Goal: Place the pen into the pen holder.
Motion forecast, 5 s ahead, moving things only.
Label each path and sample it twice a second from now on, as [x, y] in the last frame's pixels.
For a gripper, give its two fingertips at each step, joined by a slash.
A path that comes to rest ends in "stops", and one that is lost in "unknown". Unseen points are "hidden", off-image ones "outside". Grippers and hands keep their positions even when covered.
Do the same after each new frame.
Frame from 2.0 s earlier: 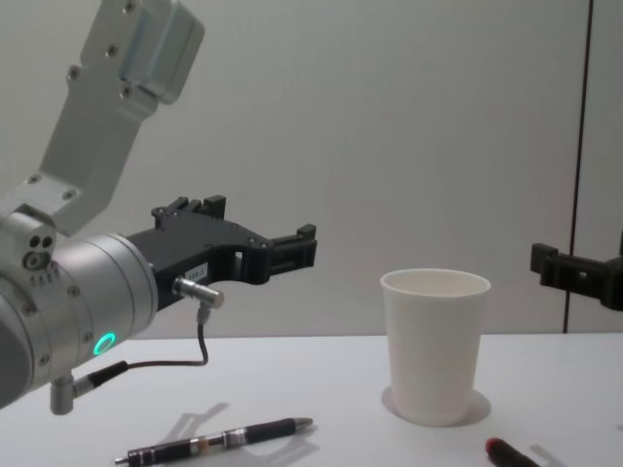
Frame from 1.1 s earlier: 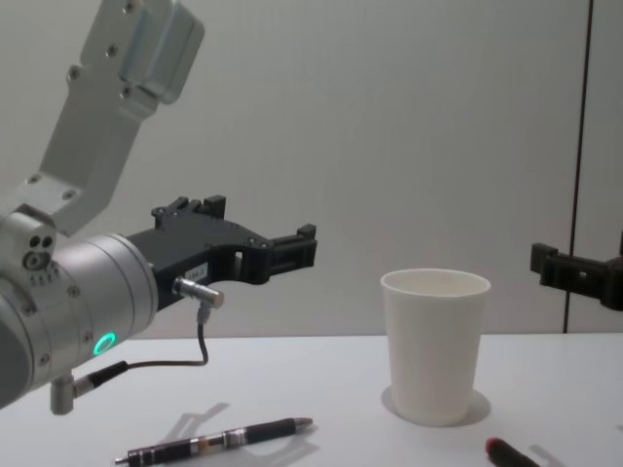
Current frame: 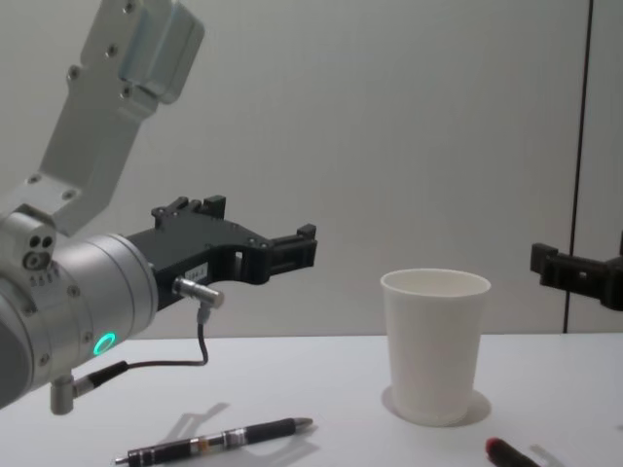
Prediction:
left gripper: [218, 205]/[310, 234] [211, 208]/[302, 236] [204, 213]/[293, 243] [202, 227]/[285, 259] [203, 257]/[278, 292] [202, 296]/[267, 336] [198, 334]/[255, 380] [188, 370]/[240, 416] [186, 393]/[235, 440] [185, 402]/[234, 452] [185, 404]/[234, 455]

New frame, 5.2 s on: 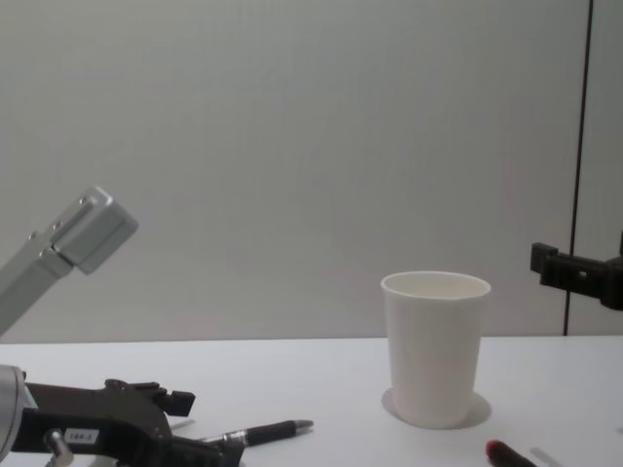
black ballpoint pen: [216, 444] [216, 445] [216, 445] [213, 444] [210, 448] [204, 437] [197, 379] [194, 313] [202, 255] [259, 234] [328, 243]
left gripper: [185, 404]/[235, 455] [187, 407]/[235, 456] [190, 409]/[234, 454] [202, 423]/[228, 452] [209, 435]/[221, 451] [203, 428]/[213, 441] [194, 369]/[205, 379] [188, 302]/[201, 311] [193, 243]/[208, 253] [246, 222]/[264, 234] [315, 230]/[334, 244]

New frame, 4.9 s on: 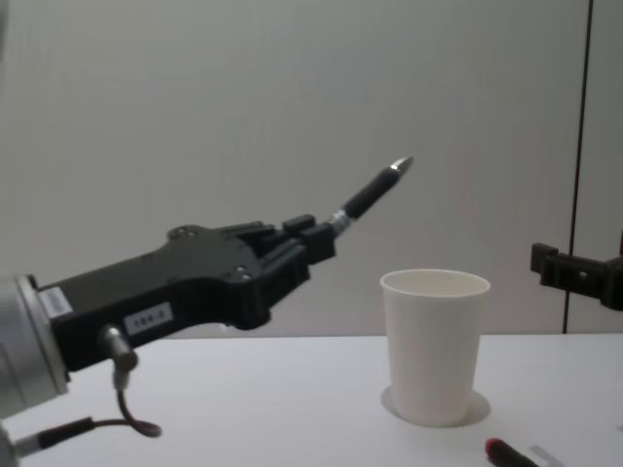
black ballpoint pen: [317, 242] [364, 244] [388, 241] [396, 240] stops
left gripper: [305, 229]/[323, 243] [351, 232]/[370, 246] [373, 228]/[394, 243] [380, 228]/[401, 242] stops
right gripper: [539, 257]/[621, 243] [539, 257]/[621, 243] [538, 254]/[621, 242] [535, 238]/[617, 238] [535, 210]/[598, 239] [534, 182]/[578, 240] [512, 166]/[546, 242] [459, 169]/[496, 244] [415, 169]/[458, 240] [401, 162]/[440, 228] [403, 162]/[437, 215]

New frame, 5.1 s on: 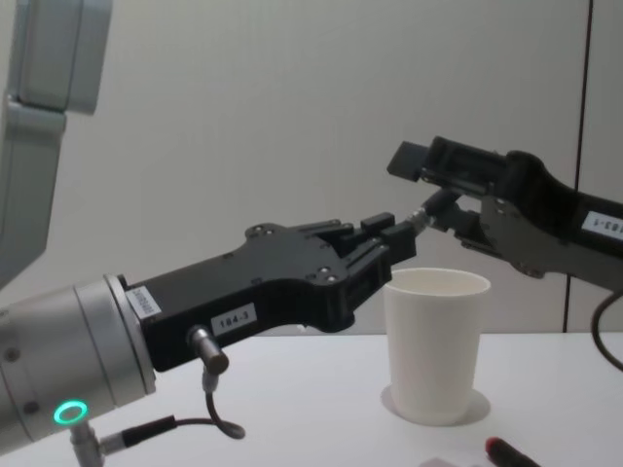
black ballpoint pen: [399, 239] [399, 240] [401, 242] [407, 245] [407, 245] [440, 222] [481, 188] [516, 122] [524, 104] [503, 145] [474, 204]
left gripper: [384, 227]/[404, 241] [384, 227]/[404, 241] [383, 227]/[408, 243] [373, 222]/[426, 249] [359, 217]/[441, 257] stops
right gripper: [403, 161]/[436, 213] [414, 175]/[428, 200] [418, 179]/[427, 197] [419, 180]/[427, 197] [419, 180]/[427, 197] [449, 161]/[457, 176] [487, 132]/[496, 143] [520, 66]/[532, 74] [518, 54]/[535, 55] [492, 99]/[511, 98] [461, 161]/[479, 160]

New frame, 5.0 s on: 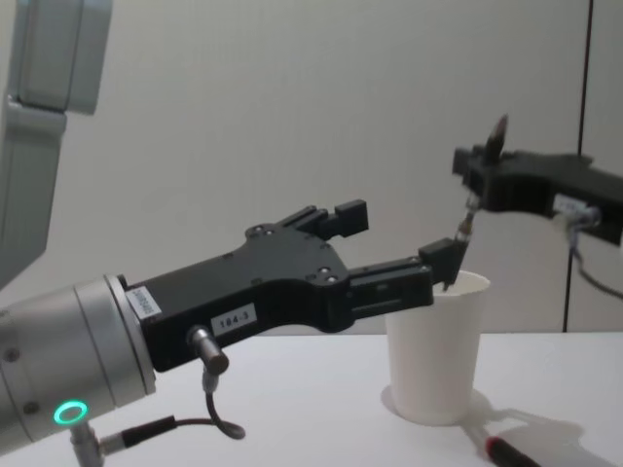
black ballpoint pen: [474, 204] [455, 266] [434, 312] [435, 324] [440, 326] stops
left gripper: [356, 216]/[444, 259] [356, 216]/[444, 259] [356, 216]/[444, 259] [356, 216]/[444, 259] [350, 217]/[437, 258] [326, 219]/[414, 254] [287, 217]/[376, 248] [241, 211]/[332, 239] [220, 206]/[311, 235] stops
right gripper: [461, 161]/[479, 160] [432, 199]/[458, 196] [408, 210]/[466, 201] [418, 189]/[492, 182] [440, 180]/[521, 176] [475, 209]/[559, 201] [515, 239]/[601, 228] [539, 257]/[621, 243] [540, 258]/[621, 244] [548, 262]/[621, 248] [570, 275]/[621, 262]

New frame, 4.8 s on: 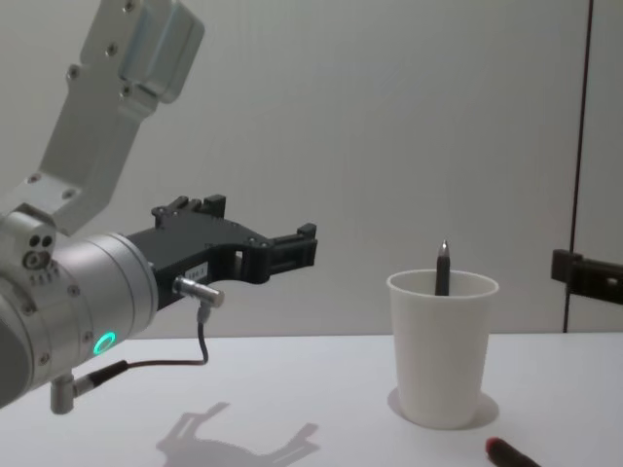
right gripper: [561, 266]/[621, 253] [585, 290]/[621, 276] [595, 320]/[621, 302] [597, 374]/[621, 347] [597, 443]/[621, 407] [580, 465]/[621, 434] [559, 465]/[621, 454] [541, 465]/[617, 457] [528, 465]/[604, 453] [528, 465]/[599, 457] [536, 465]/[597, 464]

